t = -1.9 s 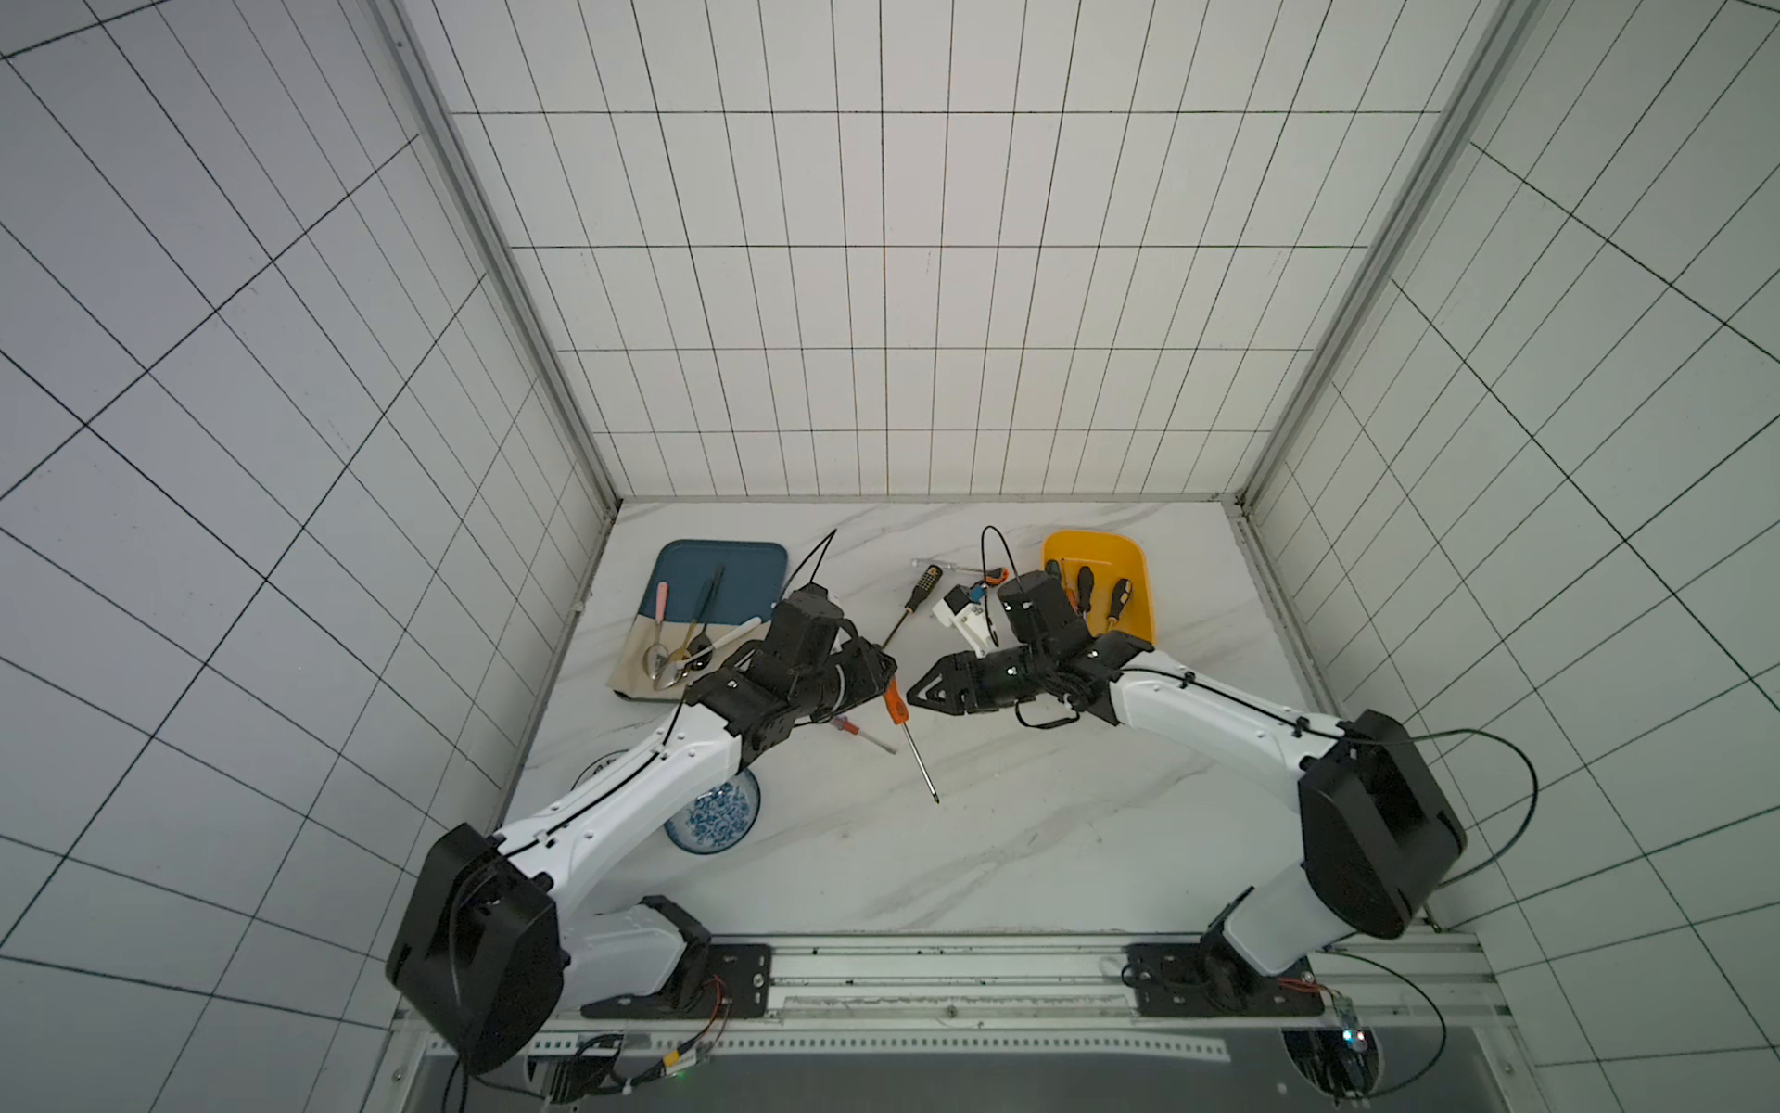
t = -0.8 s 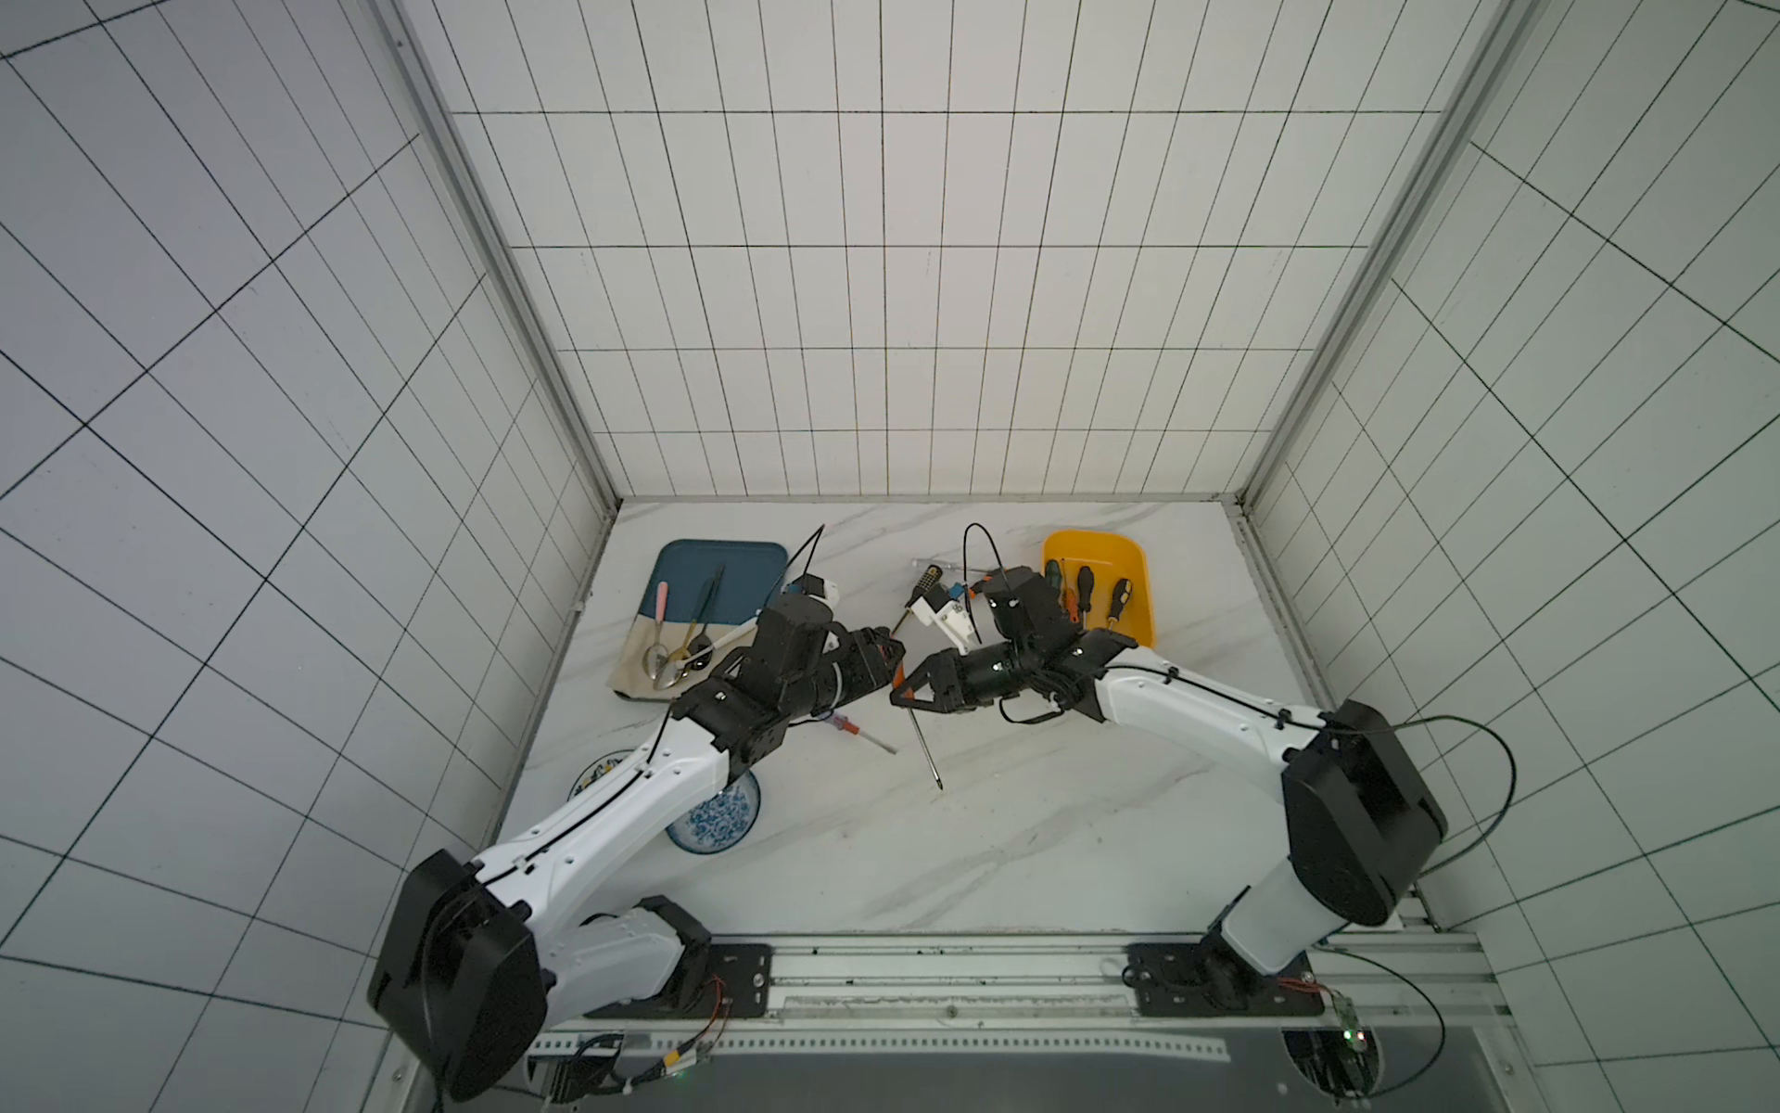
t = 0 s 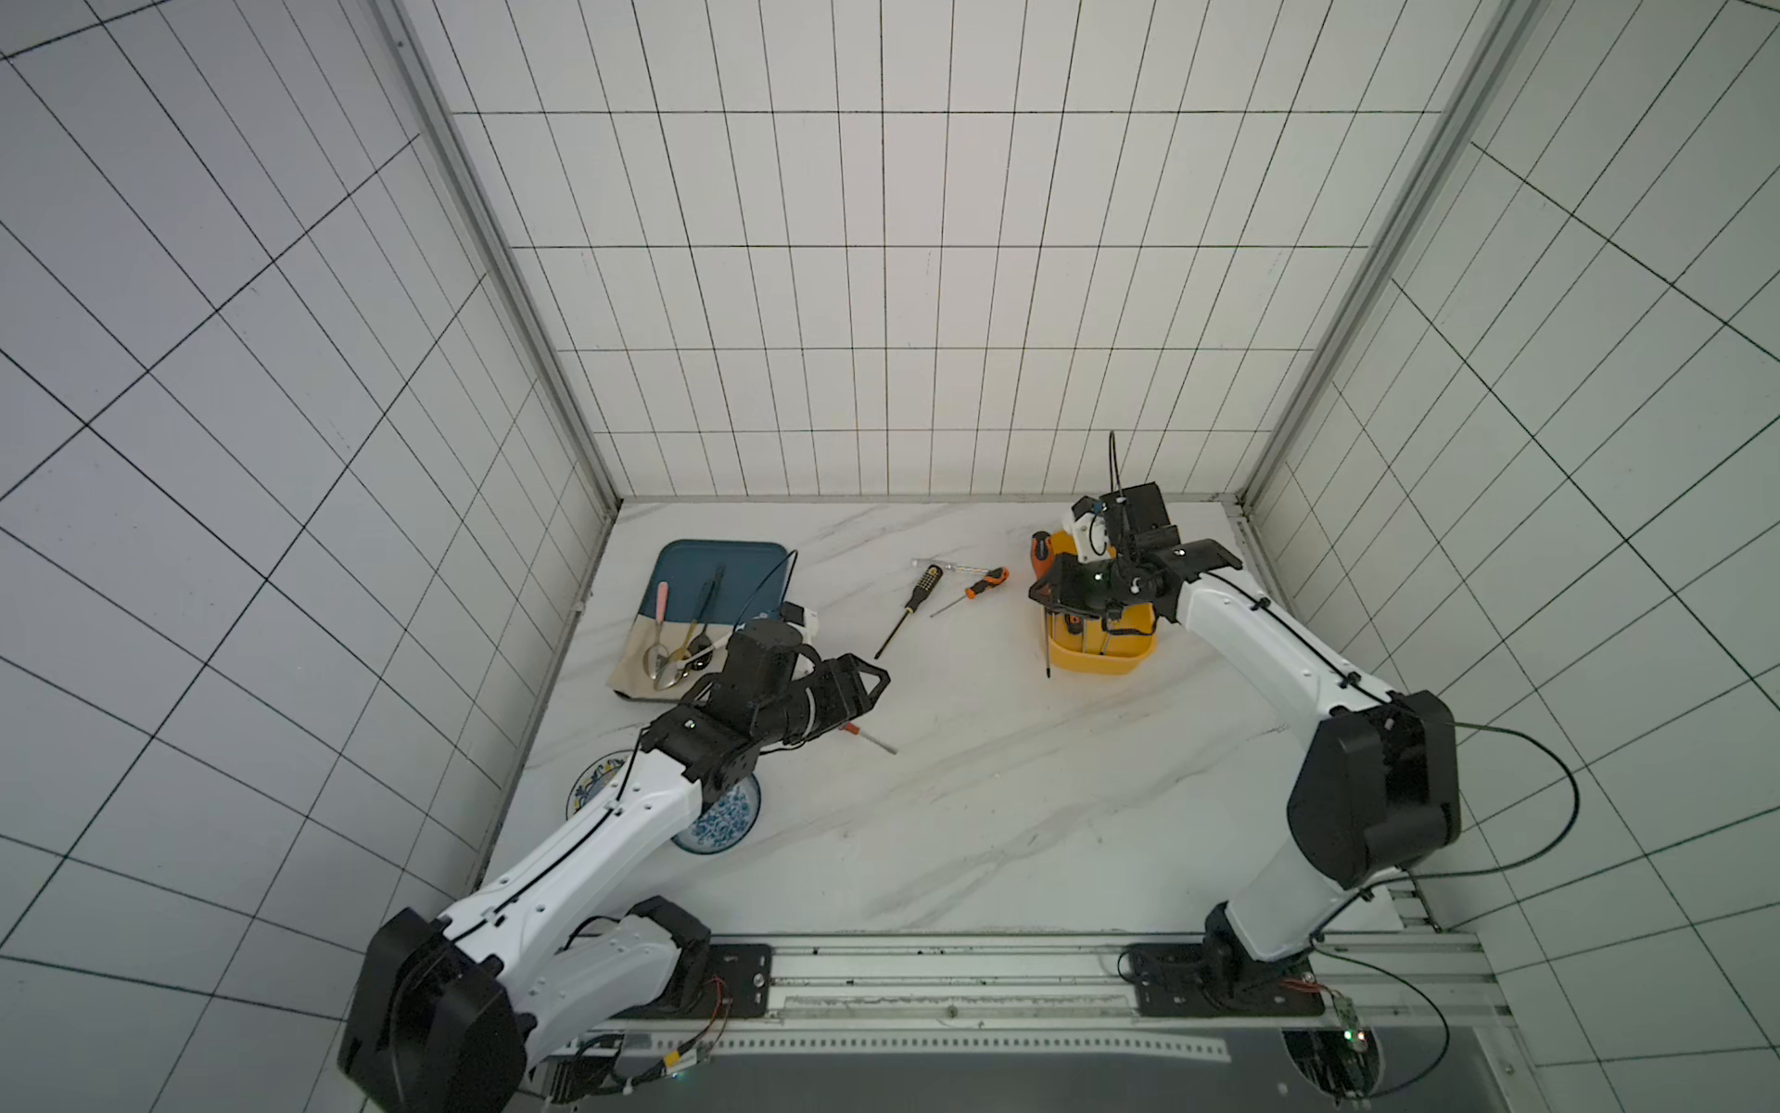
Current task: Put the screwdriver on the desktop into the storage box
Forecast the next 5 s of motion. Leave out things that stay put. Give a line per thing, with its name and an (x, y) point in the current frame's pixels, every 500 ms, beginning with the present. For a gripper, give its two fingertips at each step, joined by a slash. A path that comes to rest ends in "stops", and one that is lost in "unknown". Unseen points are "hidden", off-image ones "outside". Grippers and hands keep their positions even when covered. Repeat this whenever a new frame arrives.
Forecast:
large orange-handled screwdriver: (1043, 590) (1100, 588) (1112, 591) (1103, 593) stops
blue and red screwdriver: (854, 729) (854, 729) (854, 729) (854, 729) (854, 729) (854, 729) (854, 729) (853, 730) (846, 737) (868, 721) (907, 702)
robot's left gripper: (851, 697)/(886, 677) (855, 717)/(890, 698) (852, 721)/(887, 702) (849, 724)/(885, 704) (842, 727)/(879, 707) (833, 736)/(870, 715) (811, 720)/(839, 697) (807, 720)/(829, 701) (808, 718)/(820, 707) (830, 694)/(839, 687) (890, 657)/(899, 652)
robot's right gripper: (1034, 592)/(1046, 596) (1100, 566)/(1114, 569) (1111, 579)/(1125, 582) (1107, 590)/(1120, 592) (1103, 582)/(1125, 587) (1104, 567)/(1129, 572) (1076, 664)/(1102, 667) (1080, 689)/(1105, 694) (1077, 686)/(1102, 691) (1037, 689)/(1063, 693) (958, 677)/(975, 679)

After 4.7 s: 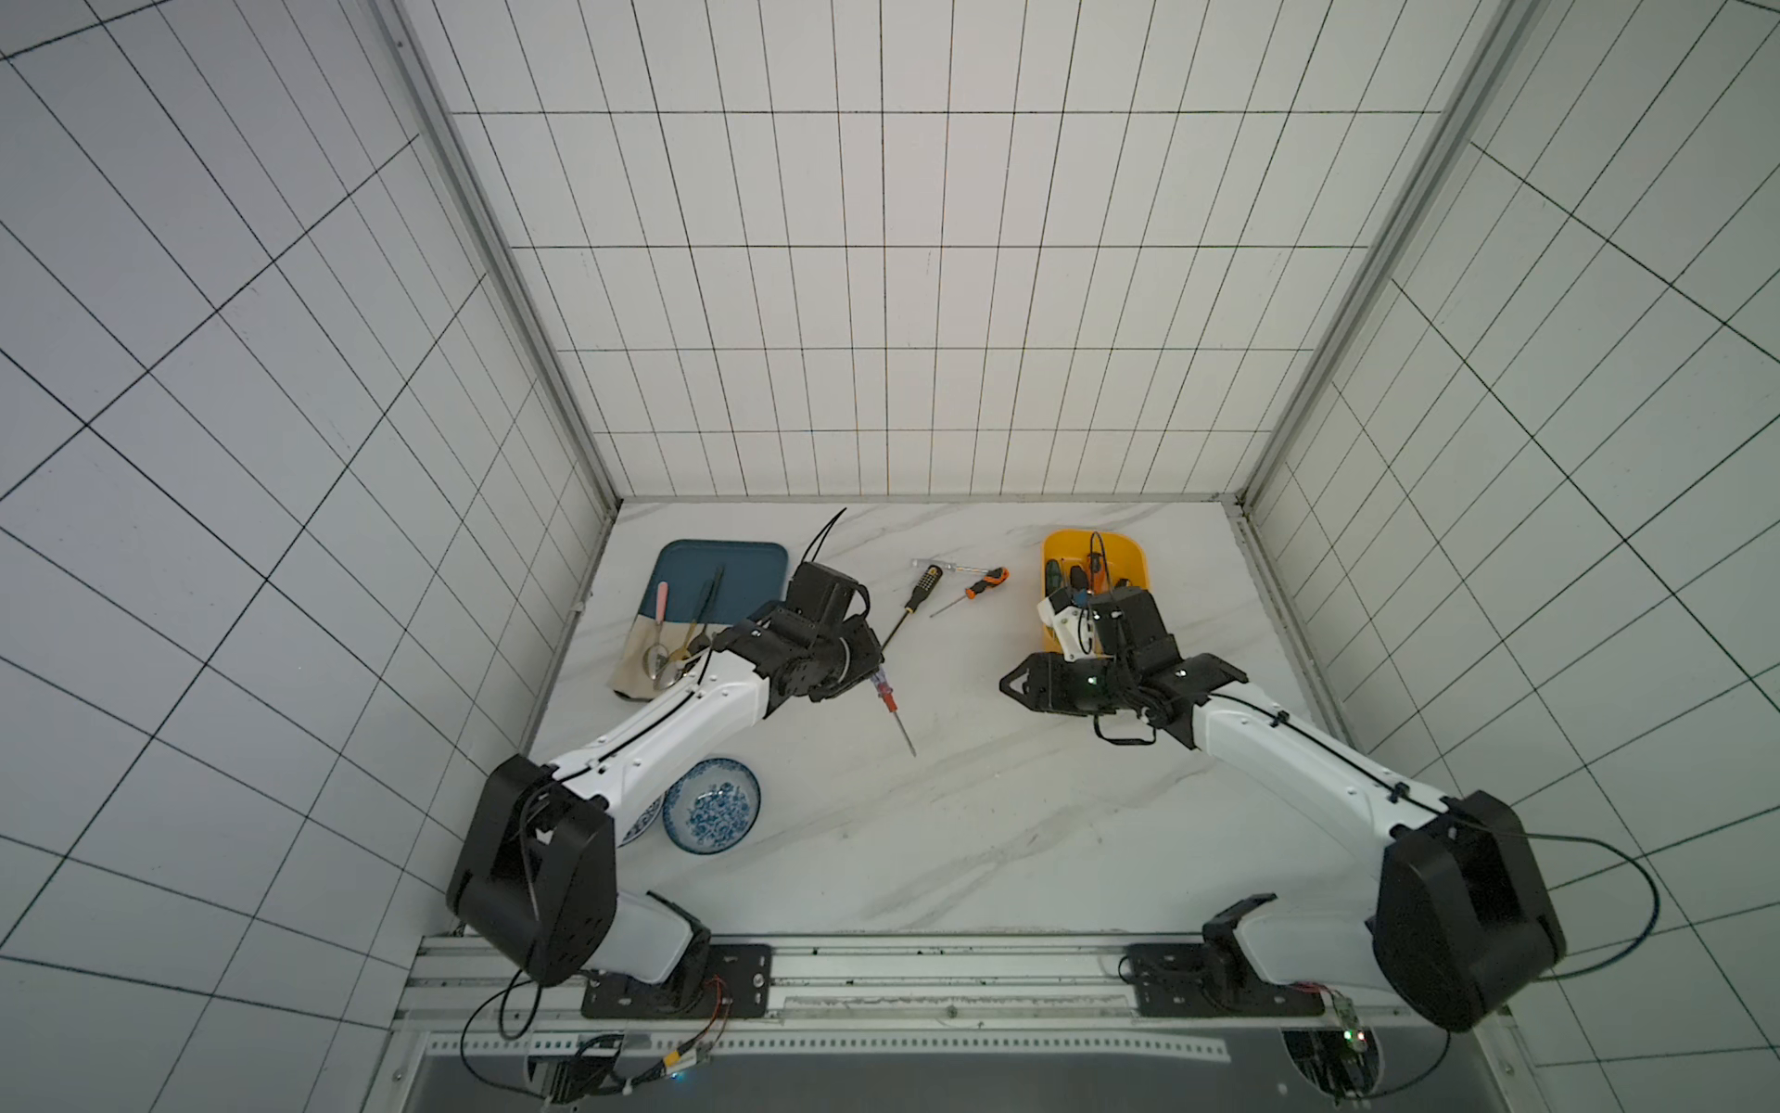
blue and red screwdriver: (890, 704) (922, 701) (935, 698) (942, 694) (1015, 627) (1091, 599) (1105, 606) stops
robot's left gripper: (866, 662)/(876, 656) (903, 656)/(912, 651) (912, 648)/(920, 643) (895, 654)/(922, 638) (835, 696)/(870, 675) (831, 717)/(868, 694) stops
robot's right gripper: (999, 686)/(1021, 689) (931, 679)/(946, 679) (916, 688)/(927, 689) (923, 686)/(929, 686) (1008, 631)/(1017, 634) (1087, 580)/(1099, 584) (1114, 585)/(1126, 588) (1112, 593)/(1124, 595) (1109, 592)/(1123, 595) (1106, 590)/(1127, 595) (1112, 559)/(1137, 565)

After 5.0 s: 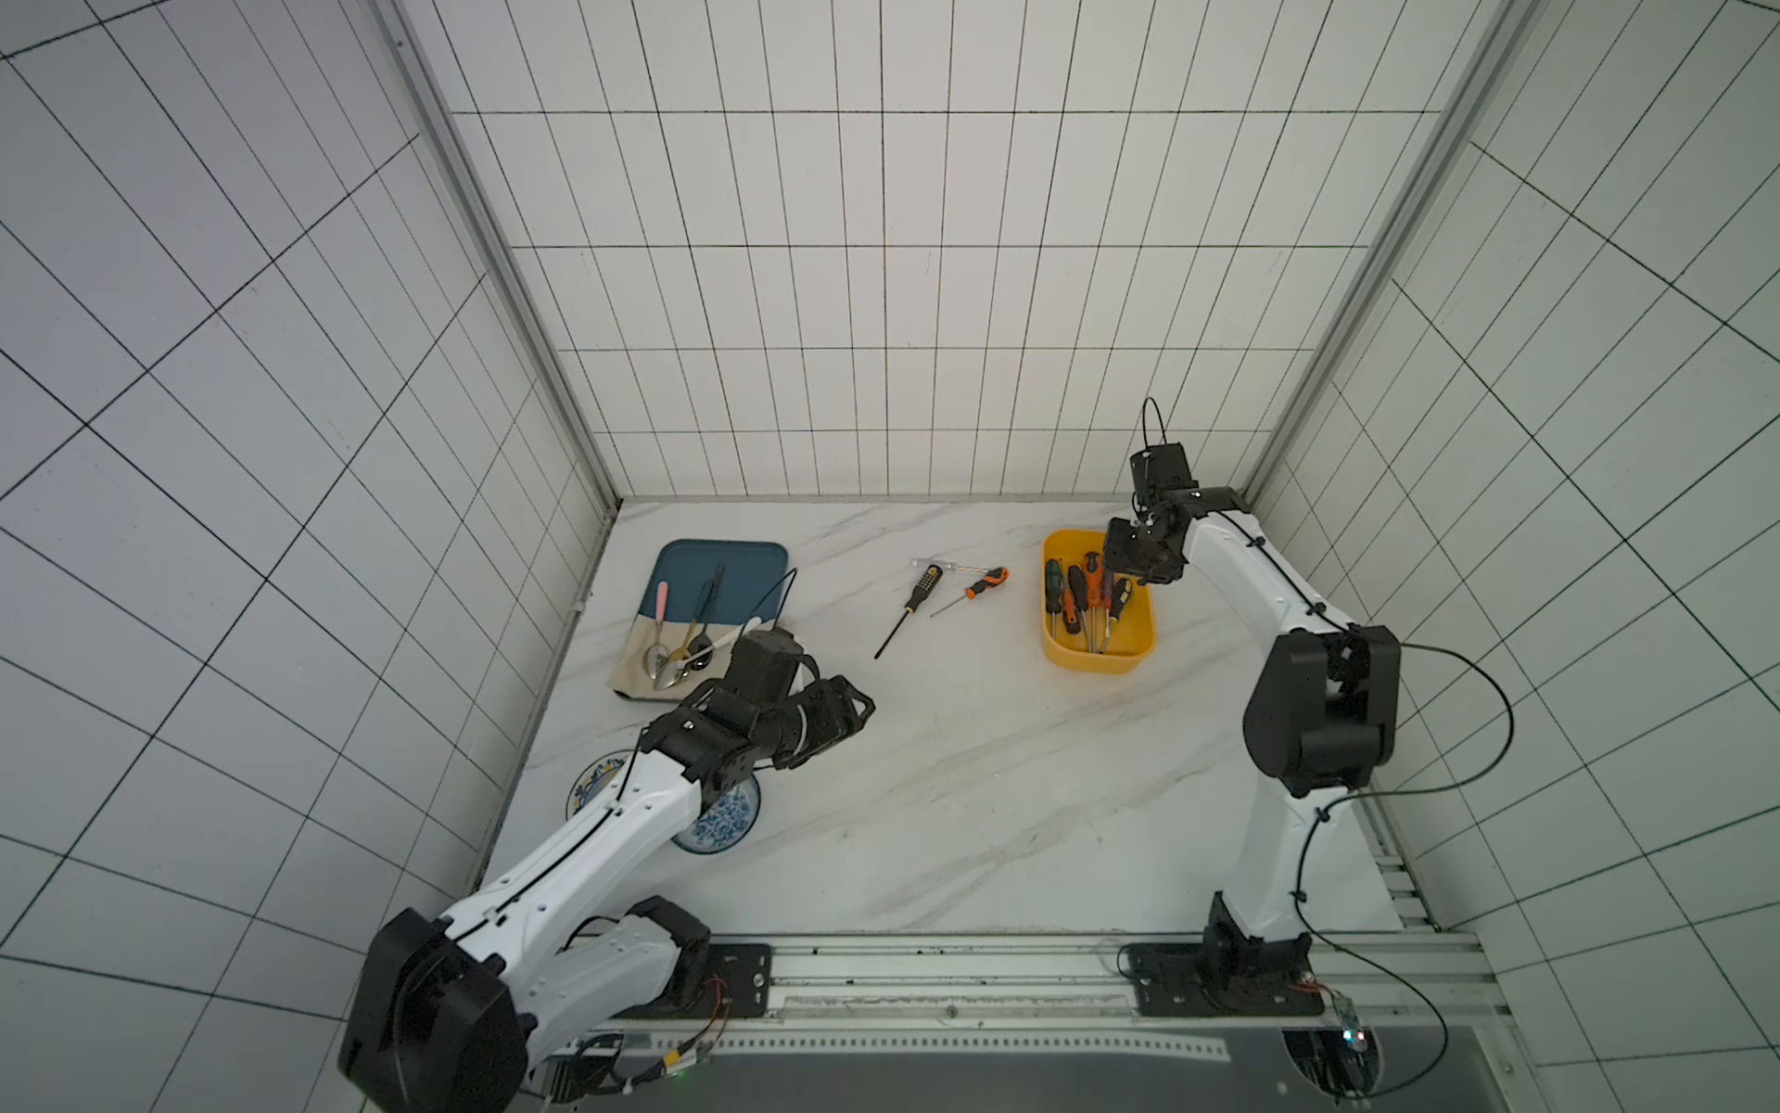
long black screwdriver: (912, 604) (912, 604) (912, 604) (912, 604) (912, 604) (912, 607) (910, 612) (905, 625) (926, 646) (954, 662) (982, 657)
robot's left gripper: (832, 729)/(871, 705) (855, 691)/(897, 669) (884, 641)/(922, 625) (888, 591)/(919, 587) (897, 592)/(926, 591) (909, 604)/(930, 605) (910, 605)/(921, 606) (900, 610)/(911, 610) (921, 625)/(932, 624) (953, 656)/(963, 655) (981, 652)/(990, 651)
robot's right gripper: (1112, 561)/(1138, 566) (1094, 617)/(1122, 624) (1096, 668)/(1124, 676) (1102, 692)/(1130, 700) (1104, 711)/(1132, 719) (1104, 718)/(1133, 726) (1103, 721)/(1131, 730) (1096, 716)/(1128, 726) (1047, 660)/(1075, 670) (999, 617)/(1016, 628) (975, 616)/(987, 626)

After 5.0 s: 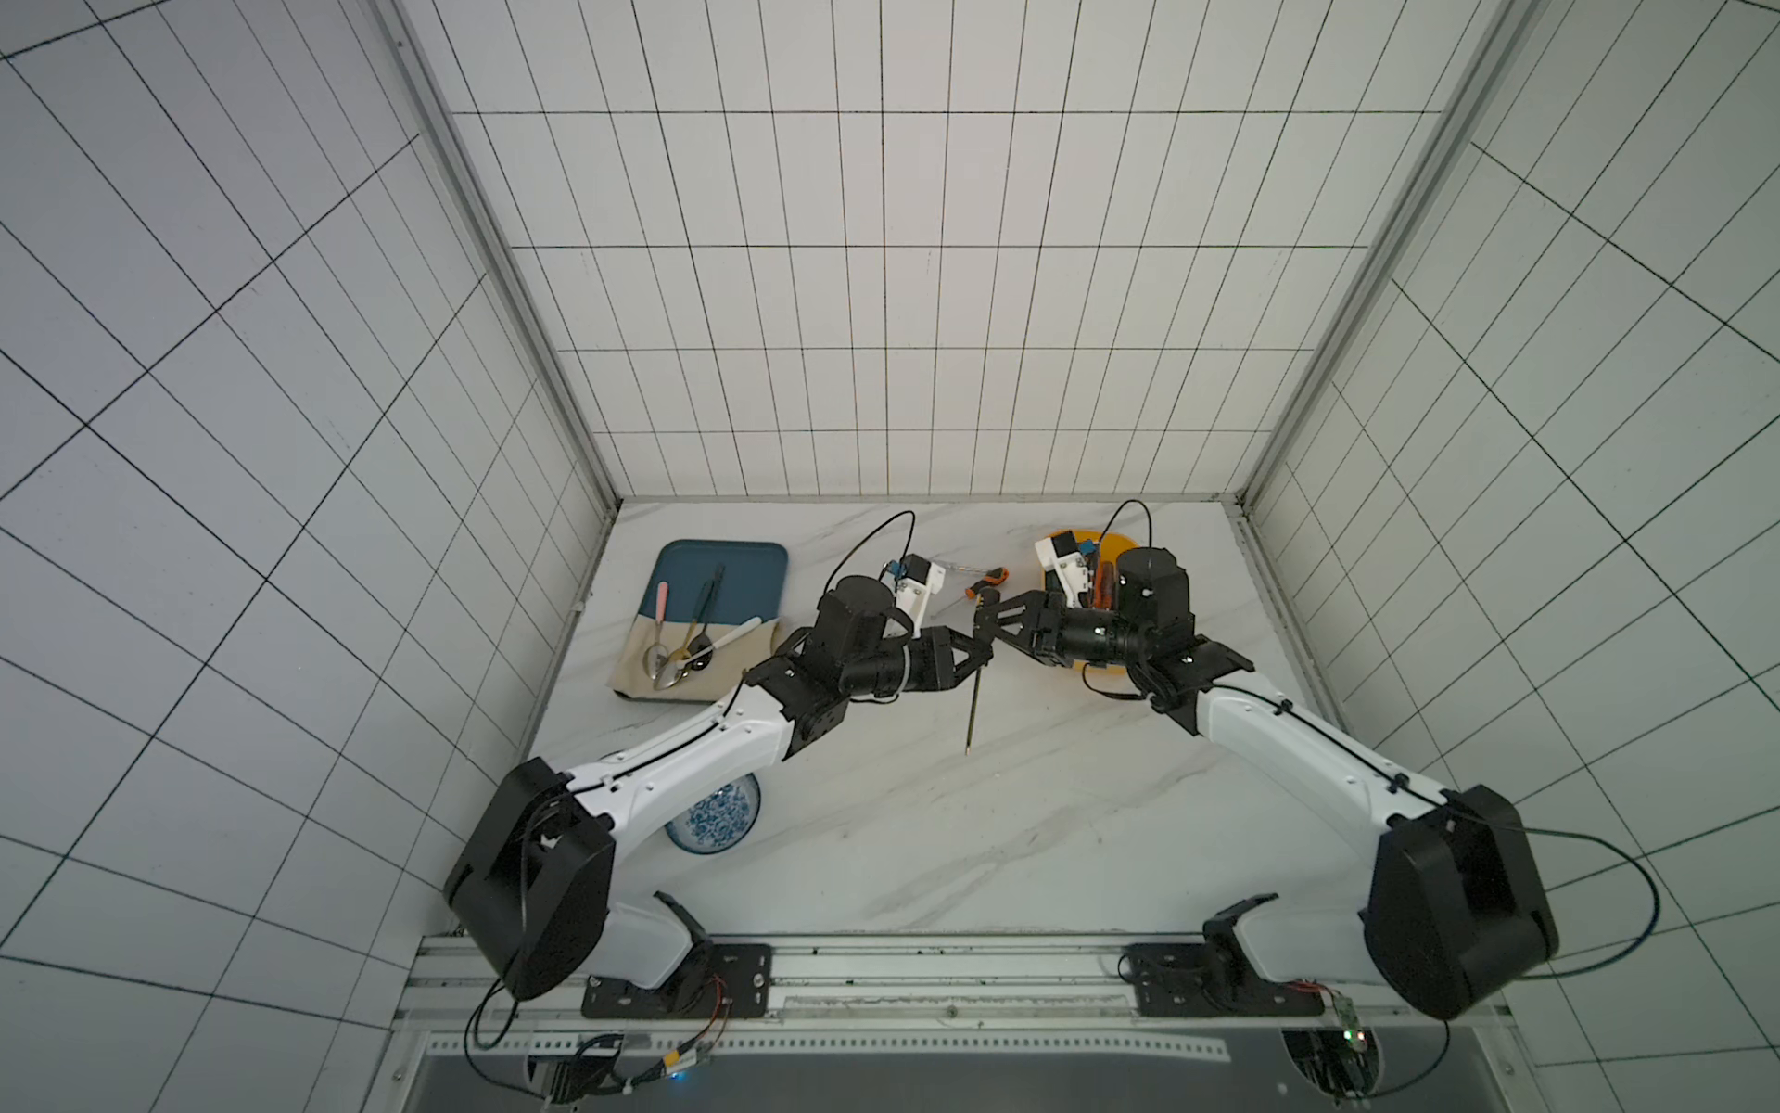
long black screwdriver: (982, 657) (985, 654) (987, 656) (1041, 623) (1099, 579) (1102, 583) (1104, 590) stops
robot's left gripper: (981, 652)/(990, 651) (985, 649)/(993, 648) (978, 647)/(997, 645) (910, 662)/(942, 654) (856, 706)/(891, 695) (853, 708)/(888, 696) (855, 712)/(890, 700) (853, 715)/(889, 703) (854, 718)/(890, 705) (862, 705)/(900, 691) (892, 664)/(932, 653)
robot's right gripper: (975, 616)/(987, 626) (973, 610)/(981, 617) (974, 611)/(979, 616) (1040, 576)/(1051, 584) (1098, 541)/(1115, 548) (1098, 560)/(1115, 564) (1097, 562)/(1114, 565) (1096, 565)/(1118, 569) (1096, 556)/(1124, 561) (1096, 579)/(1125, 586) (1102, 630)/(1131, 640)

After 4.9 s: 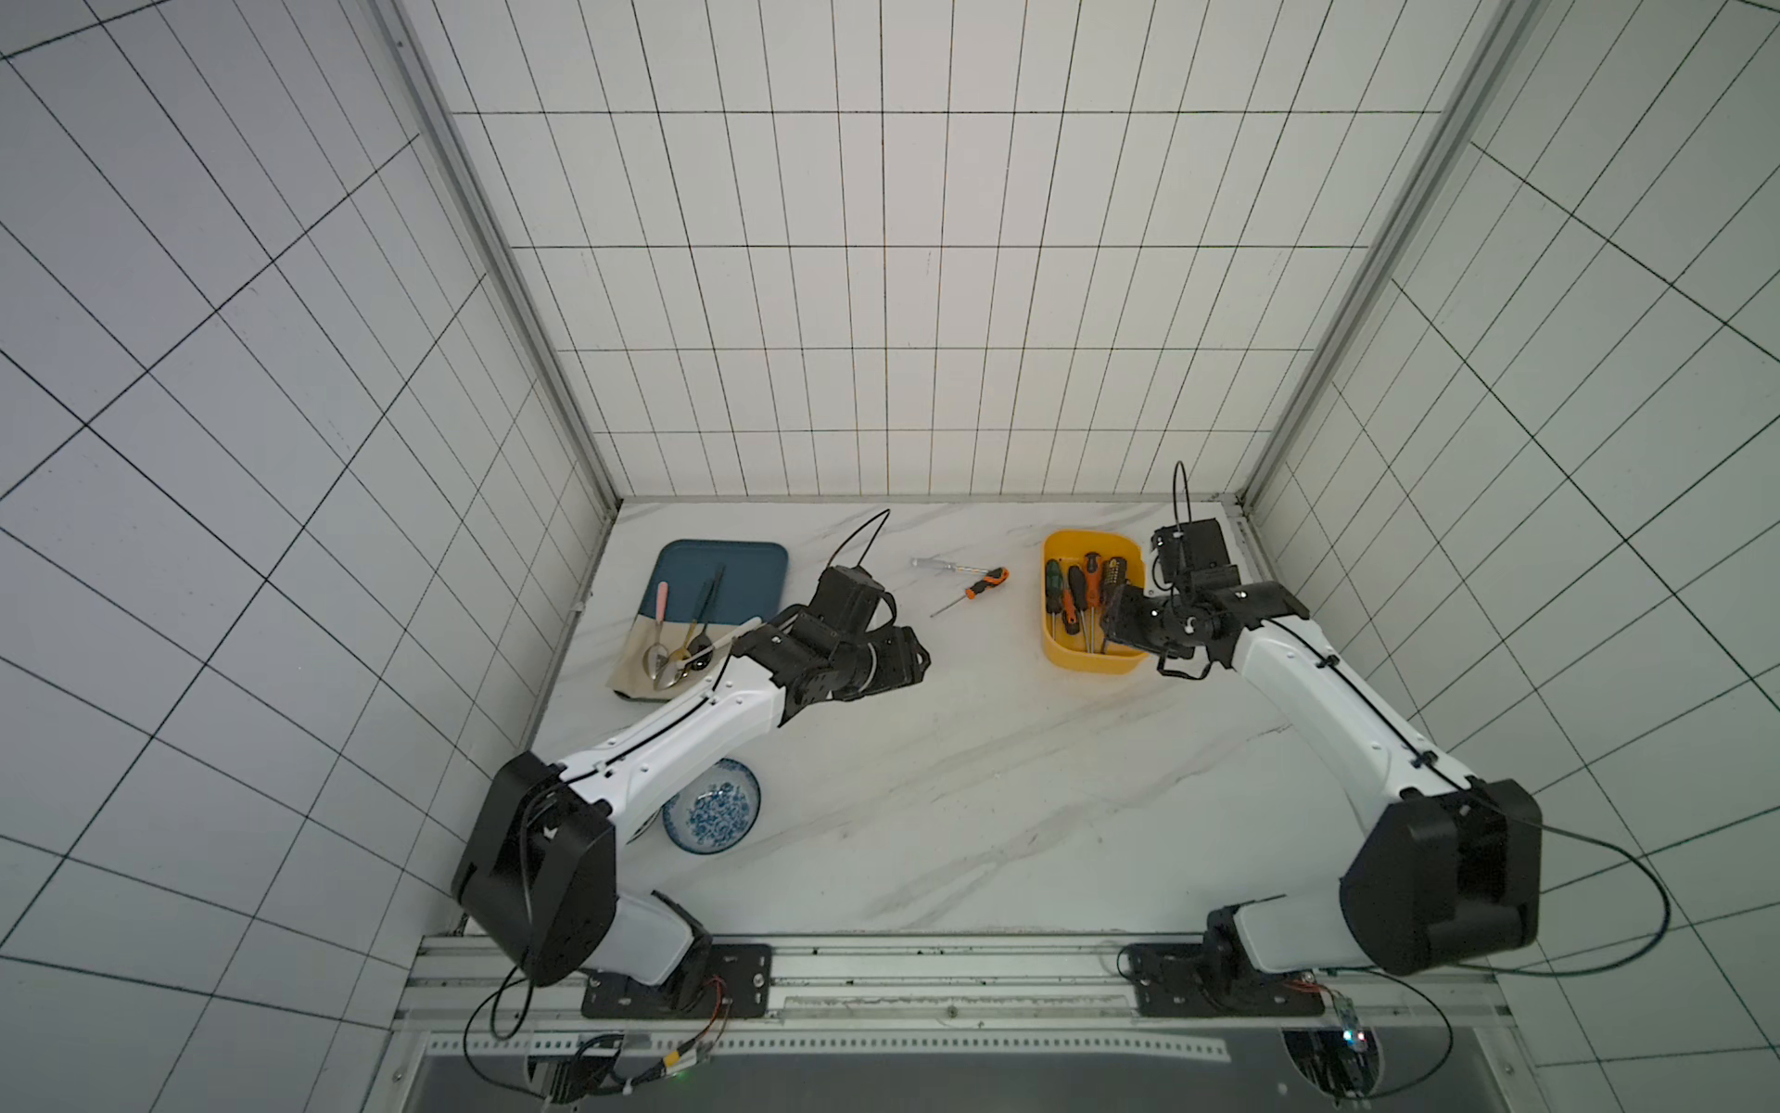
small orange and black screwdriver: (976, 587) (976, 587) (976, 587) (976, 587) (976, 587) (978, 592) (986, 599) (989, 605) (987, 609) (970, 621) (946, 625)
robot's left gripper: (888, 671)/(927, 660) (920, 622)/(959, 614) (940, 585)/(977, 583) (953, 582)/(988, 581) (966, 574)/(1001, 575) (974, 587)/(1005, 588) (985, 596)/(1008, 600) (990, 601)/(1007, 607) (989, 604)/(1000, 608) (971, 621)/(982, 624) (940, 607)/(951, 606)
robot's right gripper: (1101, 621)/(1130, 630) (1105, 671)/(1135, 682) (1112, 695)/(1142, 706) (1116, 720)/(1145, 730) (1118, 736)/(1148, 746) (1118, 736)/(1148, 747) (1118, 739)/(1148, 750) (1118, 742)/(1148, 752) (1119, 743)/(1149, 754) (1116, 743)/(1146, 755) (1074, 665)/(1103, 678)

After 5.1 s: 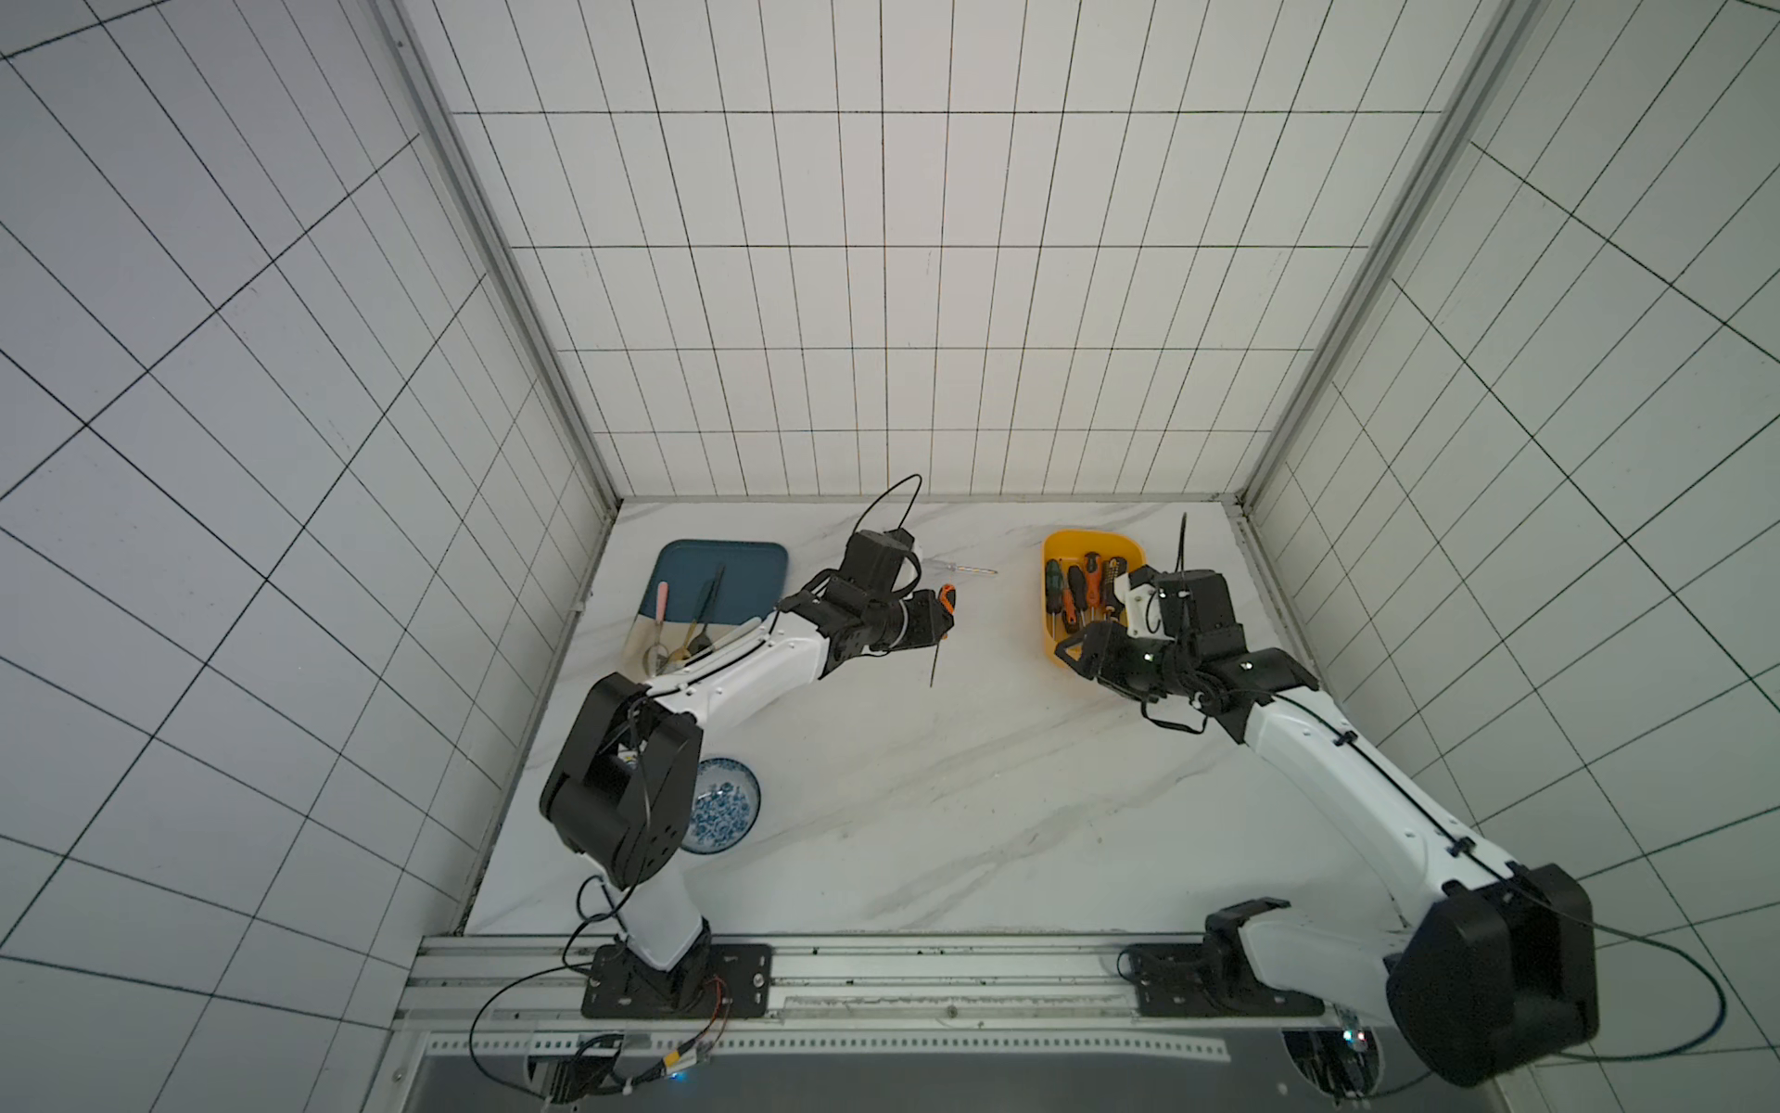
small orange and black screwdriver: (940, 626) (959, 649) (974, 658) (976, 659) (976, 659) (1013, 639) (1067, 609) (1105, 573) (1081, 586) (1071, 590) (1065, 593)
robot's left gripper: (940, 623)/(951, 621) (963, 650)/(973, 650) (976, 653)/(985, 653) (976, 653)/(985, 653) (976, 653)/(984, 653) (968, 658)/(987, 657) (925, 668)/(950, 664) (909, 695)/(935, 690) stops
robot's right gripper: (1056, 650)/(1082, 663) (988, 619)/(1005, 632) (968, 620)/(981, 632) (967, 620)/(977, 630) (967, 621)/(975, 629) (975, 632)/(982, 639) (1059, 565)/(1071, 574) (1104, 550)/(1120, 556) (1078, 574)/(1094, 578) (1066, 569)/(1089, 575) (1079, 556)/(1105, 563)

